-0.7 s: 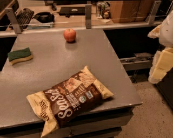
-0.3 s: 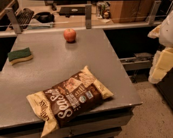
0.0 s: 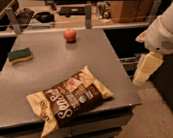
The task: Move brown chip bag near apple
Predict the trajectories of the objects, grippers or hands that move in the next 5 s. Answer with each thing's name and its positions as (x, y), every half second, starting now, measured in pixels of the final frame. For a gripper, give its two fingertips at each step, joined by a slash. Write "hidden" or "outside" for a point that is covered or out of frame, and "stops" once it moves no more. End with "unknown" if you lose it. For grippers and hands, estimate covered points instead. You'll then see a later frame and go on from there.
brown chip bag: (69, 99) (69, 99) (69, 99) (69, 99) (69, 99) (69, 97) (73, 93) (77, 87) (79, 79) (82, 62) (82, 51)
robot gripper: (137, 84)/(137, 40) (118, 92)/(120, 49) (100, 99)/(105, 58) (85, 105)/(92, 66) (82, 99)/(87, 71) (84, 88)/(86, 73) (88, 79)/(88, 71) (90, 69)/(89, 66) (89, 60)/(89, 57) (88, 44)/(88, 41) (86, 33)/(86, 30)

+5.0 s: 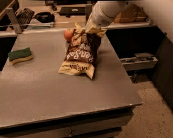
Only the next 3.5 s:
brown chip bag: (82, 51) (83, 45) (86, 42) (88, 41) (88, 41) stops
robot gripper: (86, 33)/(86, 30) (88, 29)/(87, 26) (91, 26)/(90, 23) (93, 26)/(92, 23) (94, 29)/(93, 19) (94, 35)/(93, 14) (99, 36)/(98, 4) (108, 38)/(108, 4)

